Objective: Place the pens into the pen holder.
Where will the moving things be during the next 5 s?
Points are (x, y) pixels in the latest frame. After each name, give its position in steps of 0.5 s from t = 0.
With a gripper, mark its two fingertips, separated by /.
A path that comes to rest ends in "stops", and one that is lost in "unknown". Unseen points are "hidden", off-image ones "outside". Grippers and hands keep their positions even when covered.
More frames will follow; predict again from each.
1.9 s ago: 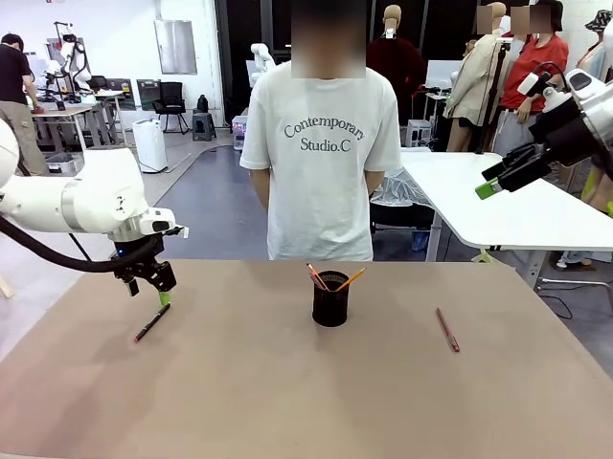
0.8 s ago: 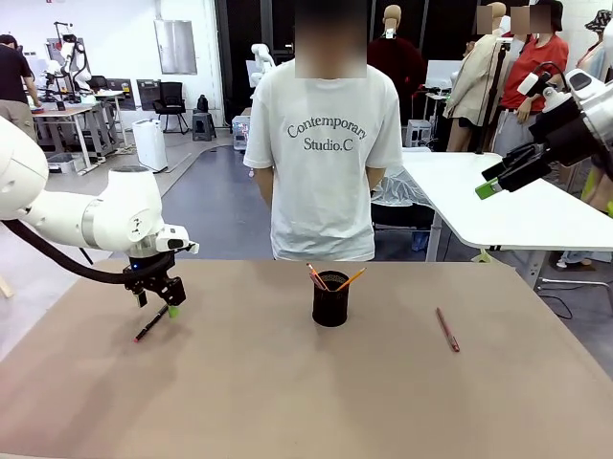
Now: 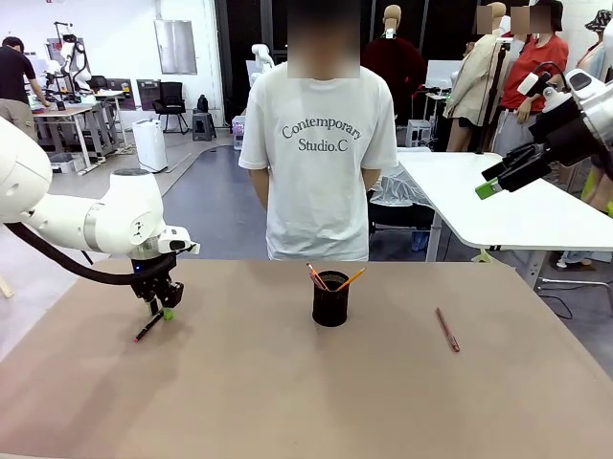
black pen with pink end: (152, 323) (155, 322) (195, 302) (219, 280) (241, 251) (256, 228) (271, 229) (300, 237) (322, 247) (331, 267) (327, 297)
robot's left gripper: (168, 319)/(153, 313) (166, 317)/(162, 315) (208, 298)/(205, 298) (237, 269)/(238, 269) (255, 228)/(256, 226) (261, 217)/(261, 215) (272, 222)/(272, 220) (306, 225)/(306, 222) (326, 230)/(326, 227) (335, 244)/(336, 241) (332, 246)/(332, 235)

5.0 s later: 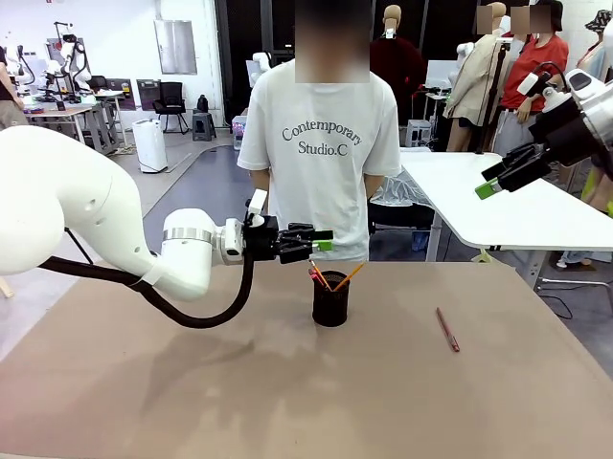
robot's left gripper: (332, 246)/(332, 235) (325, 252)/(327, 231) (317, 252)/(317, 230) (285, 251)/(287, 230) (235, 251)/(238, 229) (215, 245)/(214, 223) stops
robot's right gripper: (485, 179)/(479, 193) (485, 179)/(479, 193) (485, 179)/(479, 193) (485, 179)/(479, 193) (485, 179)/(479, 193) (485, 179)/(479, 193) (485, 179)/(479, 193) (485, 179)/(479, 193) (485, 179)/(479, 193) (485, 179)/(479, 193) (460, 186)/(450, 198)

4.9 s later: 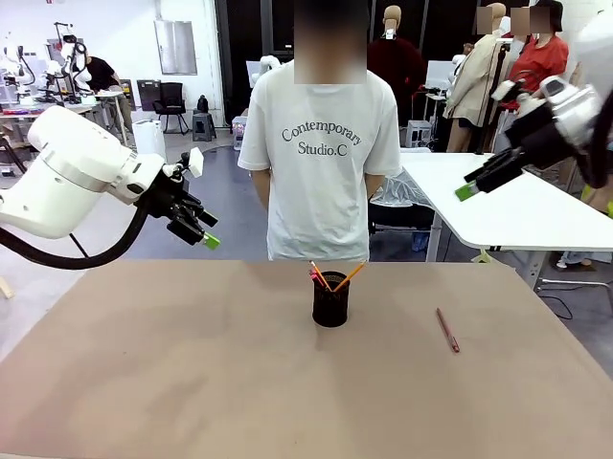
robot's right gripper: (469, 182)/(460, 194) (465, 207)/(444, 221) (478, 247)/(448, 259) (479, 262)/(448, 272) (483, 280)/(447, 286) (475, 302)/(436, 305) (470, 316)/(431, 317) (467, 317)/(429, 318) (465, 314)/(428, 315) (460, 317)/(428, 318) (449, 317)/(436, 318)

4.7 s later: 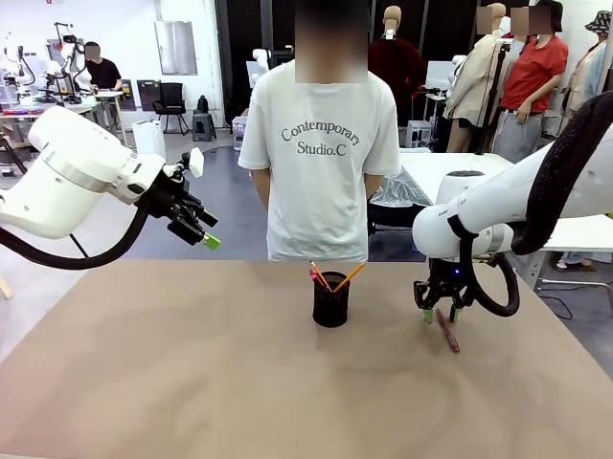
red pen: (447, 330) (441, 318) (435, 306) (420, 259) (418, 248) (417, 246) (407, 220) (378, 201) (353, 218) (349, 227) (342, 235)
robot's right gripper: (456, 318)/(431, 319) (445, 317)/(439, 317) (436, 302)/(432, 301) (415, 244)/(412, 243) (411, 228)/(409, 227) (411, 229)/(409, 228) (403, 202)/(402, 201) (375, 172)/(375, 171) (348, 202)/(349, 202) (347, 210)/(347, 211) (345, 214)/(345, 215)

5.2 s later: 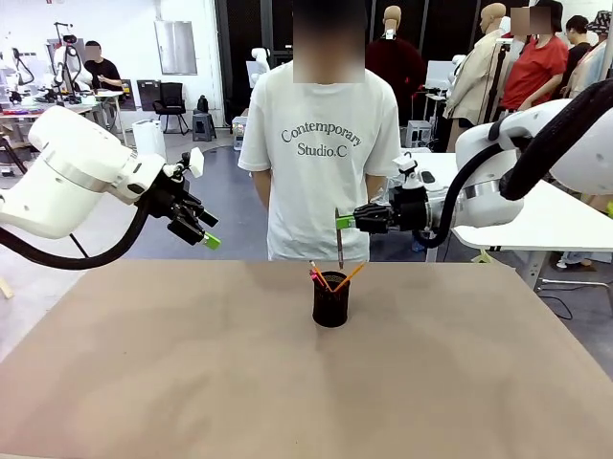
red pen: (339, 238) (335, 257) (331, 276) (328, 295) stops
robot's right gripper: (339, 221)/(339, 222) (332, 239)/(333, 241) (335, 237)/(338, 245) (349, 225)/(355, 236) (356, 223)/(362, 233) (370, 218)/(376, 230) (411, 198)/(417, 215) (431, 200)/(436, 218) (438, 204)/(443, 221) stops

